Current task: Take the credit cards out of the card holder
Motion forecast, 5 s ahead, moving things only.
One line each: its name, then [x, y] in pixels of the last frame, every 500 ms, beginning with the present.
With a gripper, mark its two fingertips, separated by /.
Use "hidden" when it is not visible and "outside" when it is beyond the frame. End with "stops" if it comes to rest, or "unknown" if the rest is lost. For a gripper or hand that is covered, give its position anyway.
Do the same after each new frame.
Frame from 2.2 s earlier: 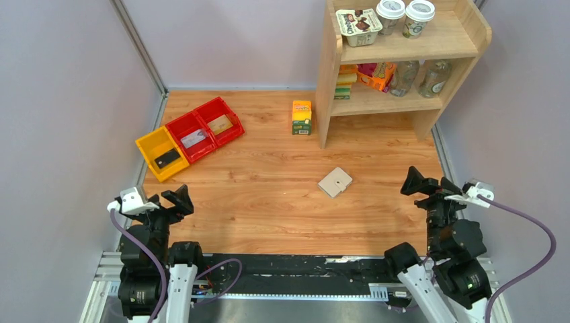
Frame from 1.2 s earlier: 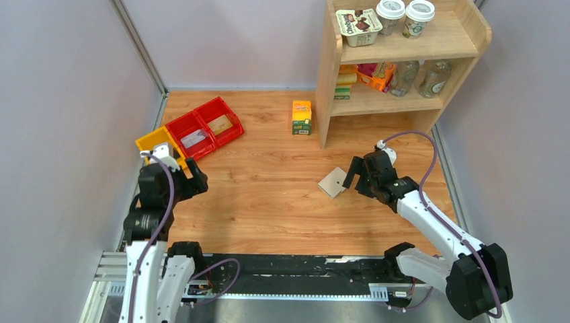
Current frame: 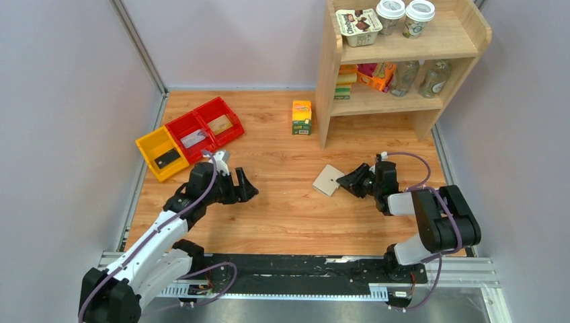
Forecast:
beige card holder: [329, 180] [306, 189] [294, 195] [294, 195] [294, 202] [291, 204] [290, 205] [289, 205] [286, 204] stops
robot's left gripper: [240, 194]/[258, 191] [255, 200]/[273, 196] [280, 191]/[295, 187] [288, 192]/[288, 192] [286, 198]/[286, 198] [284, 199]/[284, 199] [283, 200]/[283, 200] [283, 201]/[283, 201] [281, 200]/[281, 200] stops
robot's right gripper: [338, 180]/[340, 183] [314, 186]/[314, 186] [303, 189]/[303, 189] [303, 189]/[303, 189] [292, 191]/[308, 193] [292, 197]/[314, 196] [293, 203]/[302, 201] [289, 203]/[297, 202] [295, 199]/[295, 199] [304, 199]/[311, 198] [292, 198]/[308, 197]

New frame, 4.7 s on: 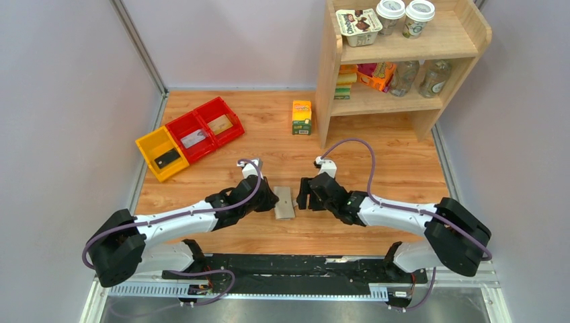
beige card holder: [283, 203] [283, 203] [283, 203] [286, 202] [301, 195] [303, 195] stops
robot's left gripper: [277, 198]/[277, 198] [277, 198]/[277, 198] [277, 199]/[277, 199] [272, 200]/[279, 198] [259, 196]/[276, 192] [260, 199]/[275, 196] [279, 198]/[293, 196] [288, 195]/[304, 193] [299, 197]/[314, 195] [314, 191]/[327, 190] [322, 194]/[334, 193]
robot's right gripper: [297, 199]/[314, 198] [295, 200]/[306, 200] [294, 197]/[299, 197] [298, 196]/[298, 196] [291, 176]/[291, 176] [319, 181]/[319, 181] [339, 192]/[339, 192] [340, 193]/[340, 193] [339, 193]/[339, 193] [332, 189]/[346, 192] [338, 179]/[354, 183]

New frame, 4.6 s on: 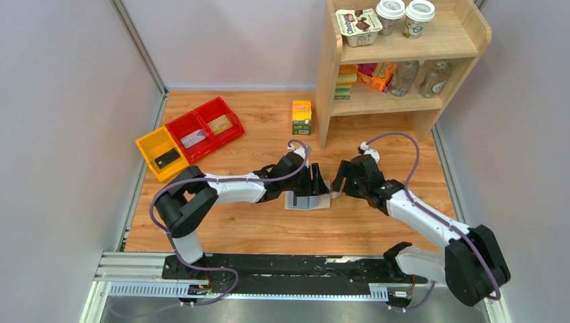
robot's left gripper: [317, 192]/[330, 191] [317, 191]/[330, 191] [290, 182]/[304, 181] [285, 193]/[295, 192] [290, 197]/[293, 197] [290, 197]/[291, 197] [289, 197]/[290, 197] [287, 197]/[287, 197] [287, 196]/[287, 196] [283, 198]/[283, 198] [280, 194]/[281, 194]
robot's right gripper: [334, 184]/[351, 188] [334, 178]/[348, 181] [311, 180]/[318, 182] [306, 192]/[311, 194] [302, 191]/[307, 193] [304, 192]/[305, 192] [299, 190]/[301, 191] [299, 190]/[299, 190] [303, 193]/[303, 193] [300, 193]/[304, 195] [298, 188]/[305, 189]

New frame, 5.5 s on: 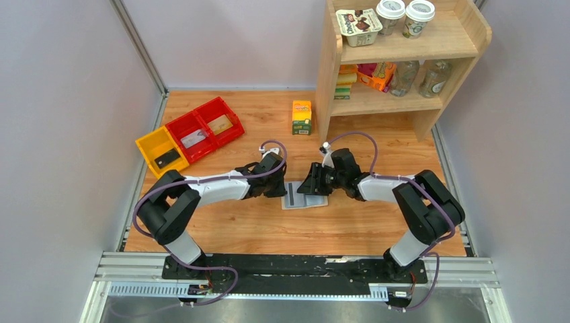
silver credit card with dark stripe: [296, 195] [295, 195] [297, 196] [298, 198] [296, 201] [298, 200] [300, 200] [303, 200] [309, 198] [315, 197] [310, 192]
robot's left gripper: [285, 192]/[286, 192] [286, 191]/[286, 191] [288, 191]/[288, 191] [286, 196]/[286, 196] [281, 198]/[281, 198] [288, 198]/[288, 198] [294, 199]/[294, 199] [295, 199]/[295, 199] [296, 198]/[296, 198] [296, 198]/[296, 198] [277, 189]/[290, 185]
robot's right gripper: [297, 190]/[304, 192] [296, 193]/[301, 194] [301, 193]/[306, 195] [304, 191]/[312, 193] [301, 192]/[308, 194] [300, 192]/[306, 193] [301, 193]/[306, 194] [304, 196]/[306, 197] [307, 195]/[307, 195] [319, 193]/[319, 193] [327, 186]/[327, 186]

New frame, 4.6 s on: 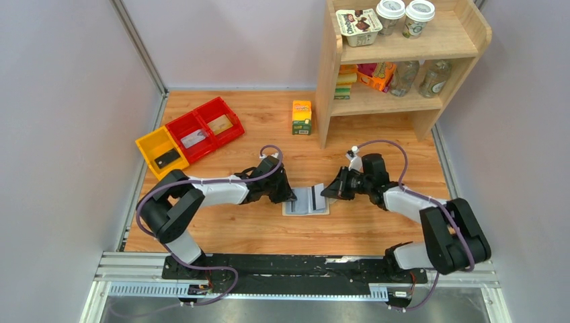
silver credit card with dark stripe: [317, 197] [308, 191] [297, 186] [282, 190] [279, 190] [268, 186] [221, 156] [195, 138] [193, 140] [193, 141] hidden
robot's left gripper: [296, 198]/[296, 198] [274, 184]/[288, 180] [265, 178]/[281, 172] [270, 184]/[285, 176] [279, 181]/[279, 181] [265, 180]/[265, 180] [218, 153]/[218, 153] [184, 125]/[184, 125] [192, 130]/[193, 129] [180, 135]/[192, 125] [214, 148]/[230, 141]
robot's right gripper: [322, 193]/[322, 193] [324, 183]/[324, 183] [300, 190]/[300, 190] [289, 192]/[289, 192] [286, 194]/[286, 194] [283, 199]/[305, 181] [303, 192]/[324, 182] stops

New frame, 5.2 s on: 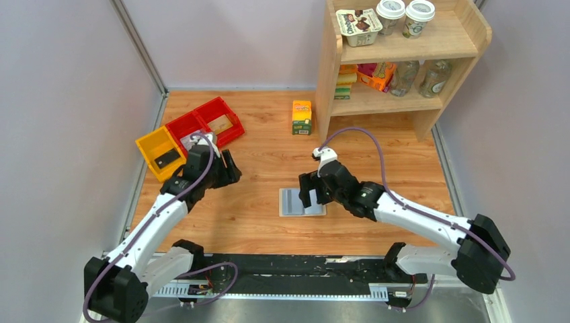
robot's left gripper: [224, 177]/[240, 172] [235, 199]/[248, 196] [243, 199]/[256, 195] [256, 199]/[269, 197] [259, 198]/[272, 195] [259, 199]/[272, 196] [268, 200]/[281, 197] [282, 194]/[287, 193] [294, 197]/[295, 197] stops
robot's right gripper: [300, 196]/[323, 187] [285, 205]/[308, 196] [288, 208]/[308, 201] [291, 206]/[311, 200] [292, 203]/[313, 197] [289, 201]/[310, 195] [292, 200]/[308, 196] [301, 198]/[309, 196] [302, 197]/[309, 197] [323, 200]/[334, 198] [313, 188]/[327, 186]

